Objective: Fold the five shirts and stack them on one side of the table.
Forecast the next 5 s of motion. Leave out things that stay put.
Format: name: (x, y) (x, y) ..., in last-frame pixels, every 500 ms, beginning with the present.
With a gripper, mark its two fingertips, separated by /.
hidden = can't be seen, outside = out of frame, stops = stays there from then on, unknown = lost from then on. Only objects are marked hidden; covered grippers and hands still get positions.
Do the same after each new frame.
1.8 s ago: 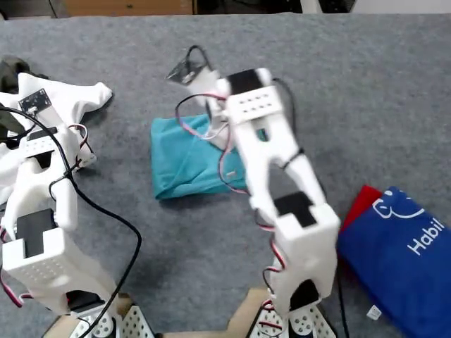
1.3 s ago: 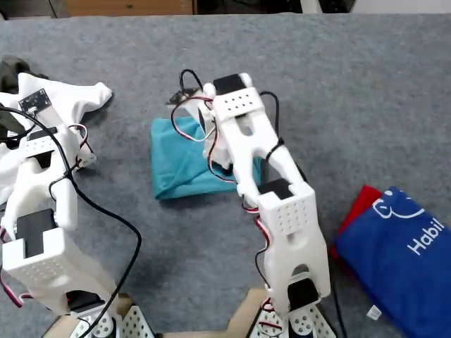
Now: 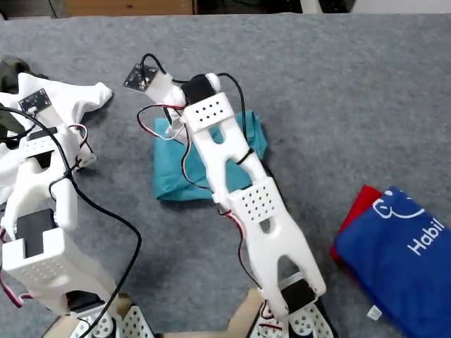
right gripper: (192, 146)/(199, 142) (206, 149)/(213, 145) (211, 149)/(217, 145) (211, 149)/(217, 145) (212, 150)/(218, 146) (220, 137)/(226, 133) (229, 159)/(236, 156) (253, 178)/(260, 175) (257, 172)/(265, 168) (248, 161)/(255, 157) (263, 183)/(270, 180)

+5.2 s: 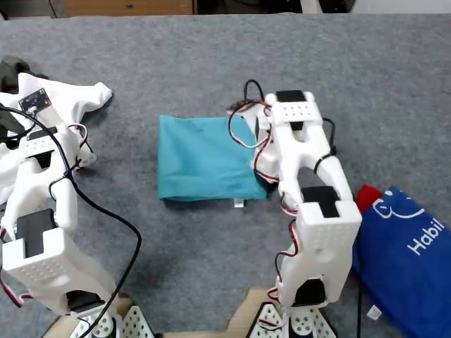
left gripper: (82, 171)/(75, 175) (83, 168)/(76, 171) (152, 143)/(145, 144) (161, 149)/(154, 150) (155, 132)/(148, 134) (145, 127)/(138, 129) (134, 145)/(127, 147) (128, 151)/(121, 153) (124, 152)/(117, 154) stops
right gripper: (269, 192)/(276, 189) (275, 149)/(282, 146) (260, 127)/(267, 125) (259, 133)/(266, 130) (261, 120)/(268, 117) (272, 106)/(279, 103) (278, 174)/(287, 172) (270, 211)/(281, 211) (239, 184)/(256, 190) (223, 166)/(249, 180) (221, 166)/(253, 181)

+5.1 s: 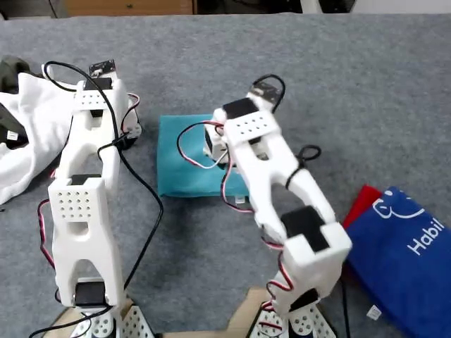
teal shirt: (212, 154) (212, 154) (217, 154) (251, 151) (286, 148) (320, 145) (383, 214) (402, 248) (401, 255) stops
left gripper: (122, 153)/(115, 155) (122, 153)/(115, 155) (122, 153)/(115, 155) (122, 153)/(115, 155) (122, 153)/(115, 155) (122, 153)/(115, 155) (122, 153)/(115, 155) (122, 153)/(115, 155) outside outside (8, 182)/(0, 192)
right gripper: (221, 167)/(254, 182) (223, 171)/(254, 183) (243, 178)/(252, 181) (279, 168)/(287, 172) (314, 158)/(322, 162) (350, 148)/(357, 153) (419, 225)/(424, 233) (435, 270)/(438, 279) (415, 254)/(426, 275) (391, 232)/(412, 258) (329, 200)/(355, 215)

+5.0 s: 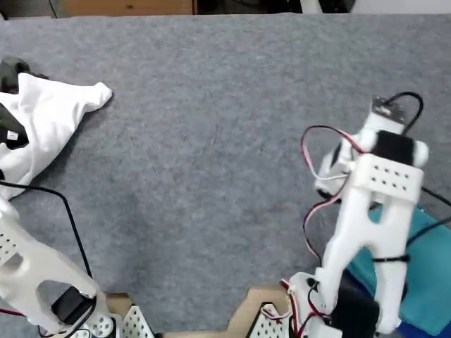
white shirt: (44, 128) (44, 128) (43, 123) (50, 123) (86, 148) (123, 173) (129, 176) (128, 176) (131, 181) (133, 196) (133, 199)
left gripper: (8, 182)/(0, 192) (4, 172)/(0, 177) (16, 121)/(10, 126) (39, 84)/(28, 90) (110, 107)/(80, 115) (180, 131)/(132, 140) (153, 156)/(114, 167) (108, 177)/(87, 187) (97, 186)/(89, 189) (95, 201)/(84, 206) (99, 183)/(79, 190)
right gripper: (329, 200)/(355, 215) (321, 182)/(346, 196) (296, 170)/(319, 176) (277, 158)/(297, 158) (282, 147)/(299, 146) (287, 136)/(301, 135) (284, 132)/(298, 130) (280, 131)/(295, 127) stops

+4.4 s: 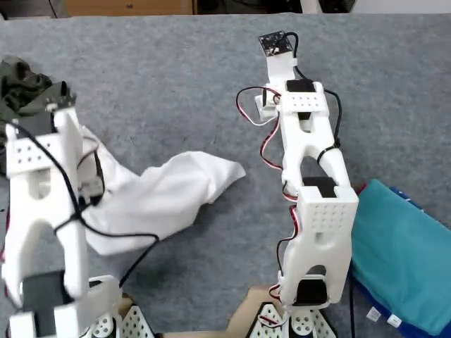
white shirt: (133, 195) (133, 199) (133, 202) (133, 206) (133, 206) (133, 206) (133, 206) (133, 206) (131, 198) (128, 185) (126, 175)
left gripper: (94, 204)/(85, 209) (98, 186)/(80, 193) (101, 168)/(76, 177) (105, 150)/(72, 161) (100, 154)/(72, 162) (95, 158)/(71, 163) (90, 161)/(73, 164) (87, 162)/(77, 165) (90, 145)/(83, 149) (96, 118)/(89, 122) (111, 93)/(104, 98)

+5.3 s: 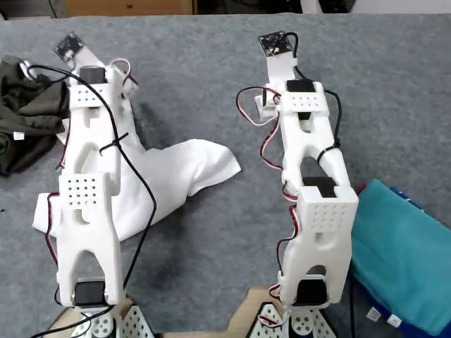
white shirt: (126, 174) (126, 174) (126, 174) (125, 174) (116, 163) (104, 155) (100, 154) (100, 152) (101, 152) (99, 152) (104, 156)
left gripper: (126, 99)/(119, 104) (129, 101)/(122, 105) (120, 101)/(112, 105) (110, 101)/(103, 105) (58, 89)/(50, 94) (17, 83)/(10, 89) (10, 85)/(3, 91) (10, 86)/(3, 92) (11, 87)/(4, 93) (20, 87)/(13, 93) (20, 87)/(13, 93)
right gripper: (280, 131)/(295, 127) (280, 131)/(295, 127) (280, 131)/(295, 127) (280, 131)/(295, 127) (251, 129)/(265, 124) (186, 149)/(197, 138) (160, 160)/(169, 148) (188, 150)/(198, 141) (193, 145)/(204, 135) (154, 163)/(162, 150) (172, 146)/(177, 140)

